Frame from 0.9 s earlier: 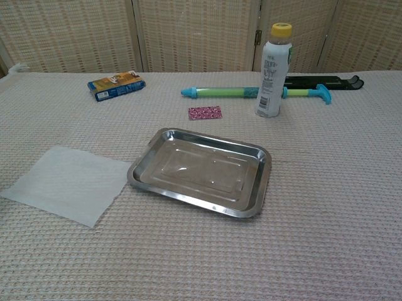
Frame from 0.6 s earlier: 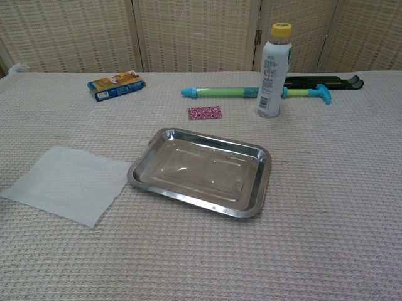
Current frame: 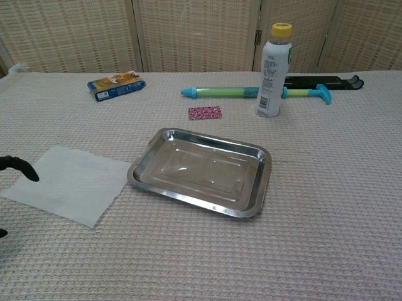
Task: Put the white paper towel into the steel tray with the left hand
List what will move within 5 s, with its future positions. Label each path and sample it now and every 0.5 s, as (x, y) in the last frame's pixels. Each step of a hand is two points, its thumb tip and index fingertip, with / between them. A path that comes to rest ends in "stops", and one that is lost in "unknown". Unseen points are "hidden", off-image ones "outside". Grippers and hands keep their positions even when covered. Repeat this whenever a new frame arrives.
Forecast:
white paper towel: (70, 184) (70, 184) (70, 183) (72, 174) (71, 156) (78, 109) (154, 109) (191, 143) (201, 173) stops
five-fingered robot hand: (6, 233)/(36, 180) (43, 237)/(67, 196) (54, 217)/(72, 187) (62, 187)/(72, 178) (53, 158)/(63, 152) (55, 109)/(65, 100) (127, 110)/(140, 99) (175, 144)/(192, 134) (183, 177)/(216, 140) (178, 168)/(212, 135) (167, 175)/(201, 161)

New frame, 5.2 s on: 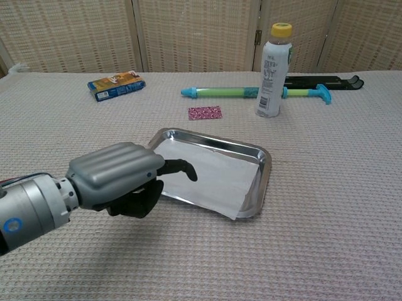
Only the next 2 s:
five-fingered robot hand: (161, 182)/(195, 180) (174, 193)/(205, 191) (177, 203)/(204, 203) (183, 206)/(210, 207) (180, 184)/(213, 178)

